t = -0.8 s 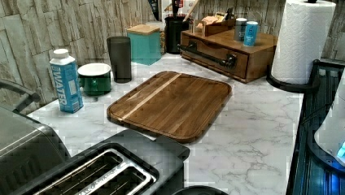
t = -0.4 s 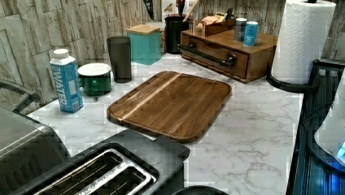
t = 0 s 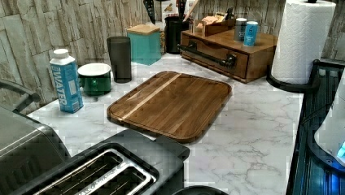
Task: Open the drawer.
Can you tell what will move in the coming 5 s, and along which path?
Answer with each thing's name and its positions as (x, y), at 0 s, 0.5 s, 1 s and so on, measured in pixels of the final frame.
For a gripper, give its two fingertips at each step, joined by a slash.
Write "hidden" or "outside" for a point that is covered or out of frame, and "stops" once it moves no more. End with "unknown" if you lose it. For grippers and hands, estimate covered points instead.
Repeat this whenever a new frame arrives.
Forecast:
black robot gripper: (154, 24)/(181, 19) (161, 26)/(187, 22) (174, 30)/(196, 27) (185, 34)/(205, 30) (182, 36)/(201, 31) (182, 40)/(201, 35) (184, 48)/(202, 41) (186, 59)/(203, 51) (188, 66)/(205, 57) (188, 68)/(205, 60) (180, 71)/(198, 62)

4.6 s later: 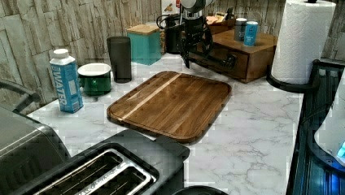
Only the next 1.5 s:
wooden drawer with black handle: (222, 54) (214, 57) (207, 59) (200, 62)
black robot gripper: (188, 68)/(205, 60) (178, 71)/(196, 63) (167, 74)/(187, 66) (157, 77)/(178, 69)

